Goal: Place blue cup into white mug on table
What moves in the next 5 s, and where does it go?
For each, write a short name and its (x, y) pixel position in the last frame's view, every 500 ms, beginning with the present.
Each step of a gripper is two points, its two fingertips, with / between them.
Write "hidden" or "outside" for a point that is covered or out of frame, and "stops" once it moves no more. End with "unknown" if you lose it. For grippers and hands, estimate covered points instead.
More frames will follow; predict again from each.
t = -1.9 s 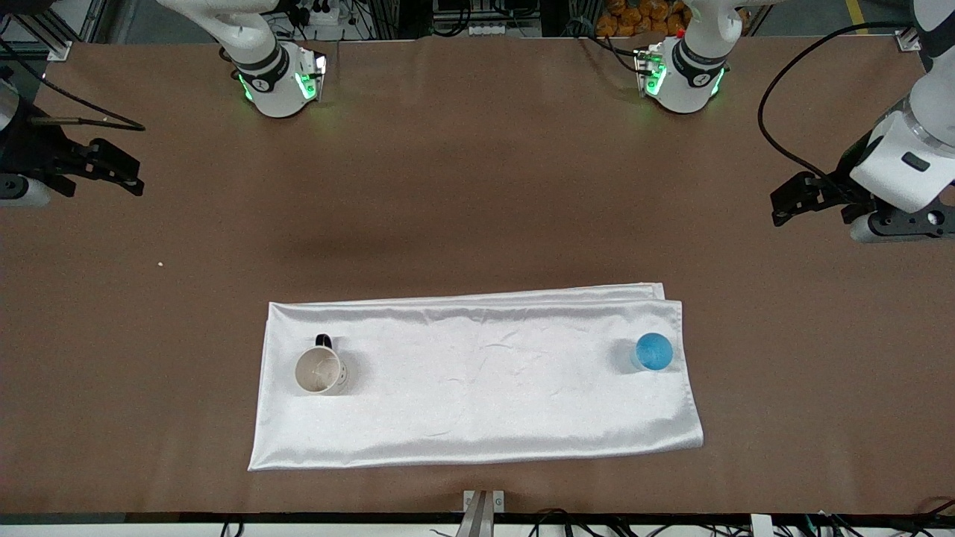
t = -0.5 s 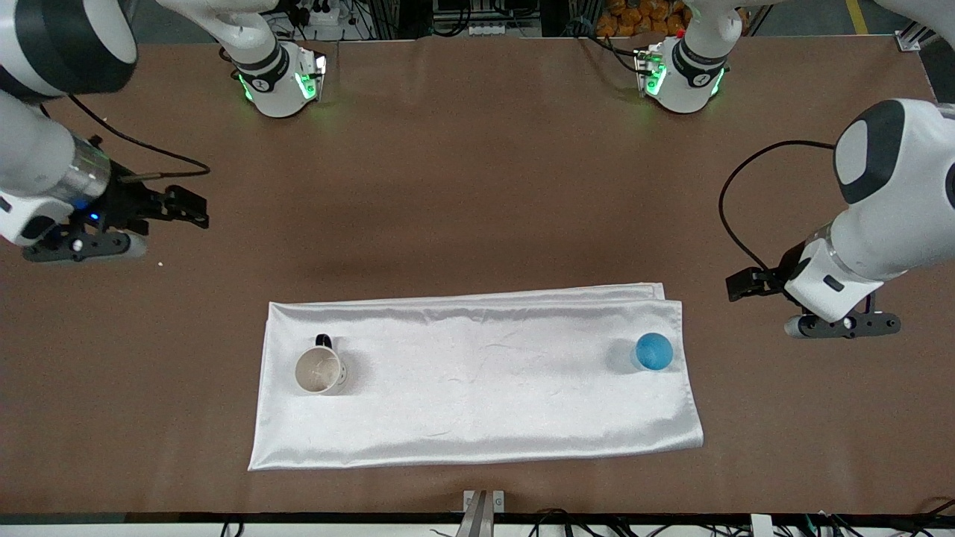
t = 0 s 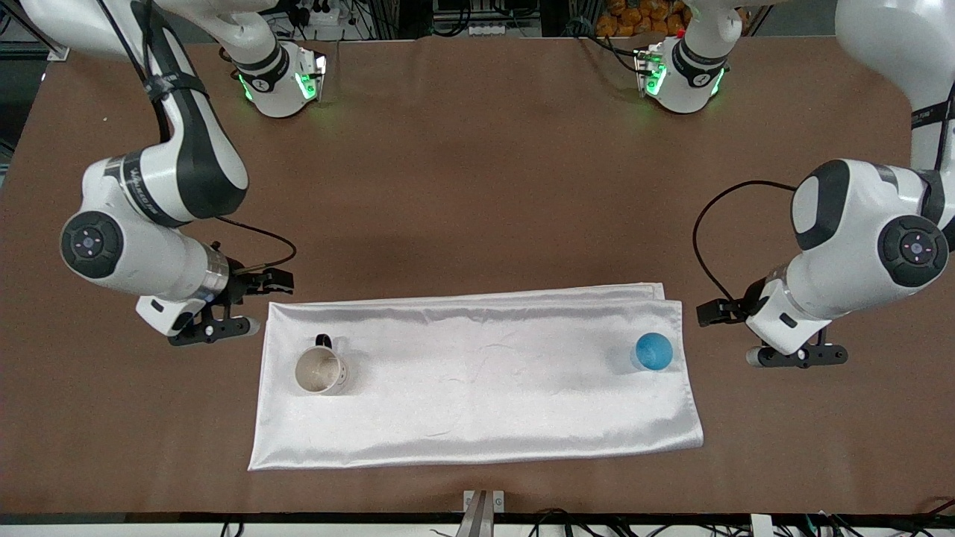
white mug: (319, 368) (319, 368) (319, 368) (319, 368) (326, 376) (336, 360) (348, 339) (391, 268) (424, 242) (430, 244) (435, 246)
blue cup: (652, 352) (652, 352) (652, 352) (652, 352) (652, 352) (652, 352) (652, 352) (652, 352) (652, 352) (662, 356) (671, 361)
robot's left gripper: (702, 322)/(750, 320) (678, 340)/(723, 337) (657, 345)/(700, 341) (653, 352)/(694, 349) (651, 353)/(692, 350) (648, 353)/(689, 349) (649, 354)/(684, 351) (651, 354)/(680, 351) (652, 353)/(674, 351) (663, 353)/(665, 353) (684, 364)/(685, 363)
robot's right gripper: (243, 298)/(288, 289) (275, 325)/(318, 316) (292, 345)/(333, 334) (301, 358)/(341, 346) (318, 358)/(332, 354) (321, 351)/(323, 350) (339, 316)/(342, 315) (383, 246)/(386, 245) (418, 221)/(421, 220) (434, 203)/(437, 202) (435, 208)/(437, 208)

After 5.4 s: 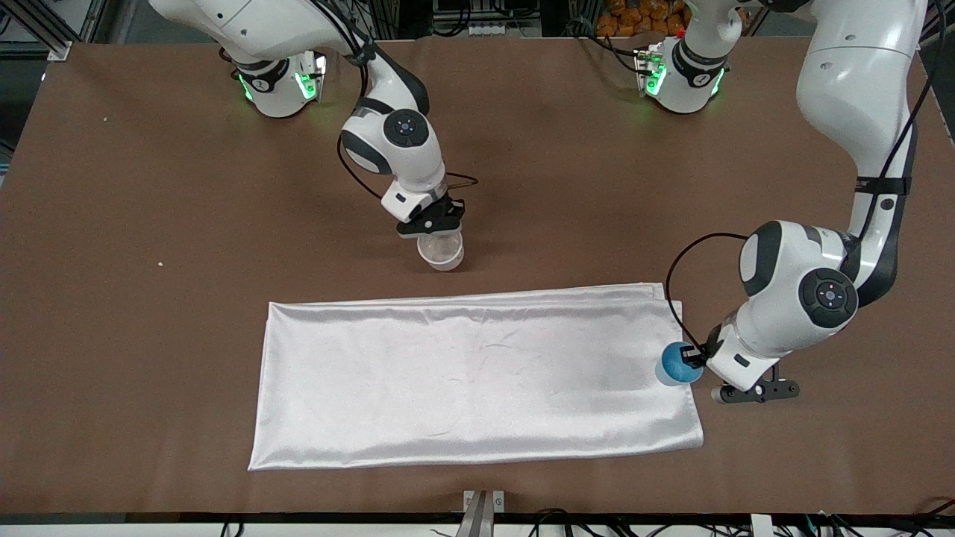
blue cup: (679, 364) (683, 364) (684, 365) (682, 361) (646, 339) (568, 298) (506, 266) (471, 252) (449, 248) (444, 257) (441, 264)
robot's left gripper: (694, 365)/(695, 364) (699, 365)/(700, 365) (699, 365)/(701, 365) (698, 361)/(700, 361) (662, 340)/(664, 340) (575, 295)/(577, 295) (523, 267)/(525, 267) (486, 245)/(488, 245) (455, 239)/(457, 239) (454, 244)/(456, 244) (441, 244)/(457, 248)
robot's right gripper: (438, 227)/(441, 227) (437, 240)/(439, 240) (435, 243)/(445, 242) (422, 242)/(460, 241) (409, 235)/(450, 235) (326, 277)/(371, 275) (238, 301)/(283, 301) (220, 294)/(265, 296) (178, 268)/(228, 270) (152, 222)/(208, 219) (104, 208)/(166, 200)

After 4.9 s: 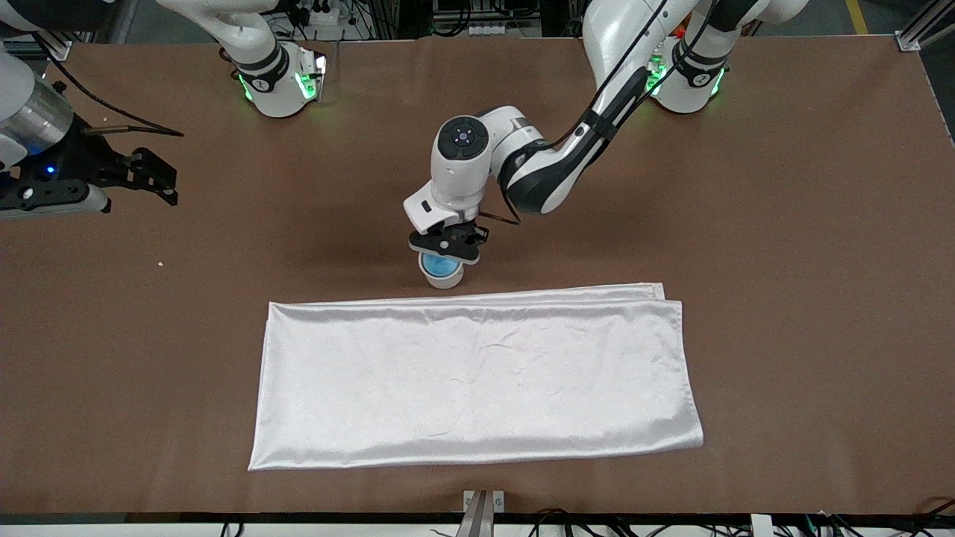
robot's left gripper: (446, 245)/(454, 247) (434, 242)/(475, 251) (536, 252)/(592, 251) (665, 299)/(720, 289) (755, 320)/(806, 300) (771, 307)/(822, 286) (779, 293)/(836, 282) (776, 278)/(836, 272) (765, 247)/(828, 245) (767, 232)/(831, 229) (776, 225)/(841, 221)
robot's right gripper: (113, 207)/(174, 200) (98, 209)/(160, 201) (97, 211)/(159, 203) (93, 214)/(155, 206) (96, 219)/(158, 211) (104, 221)/(164, 213) stops

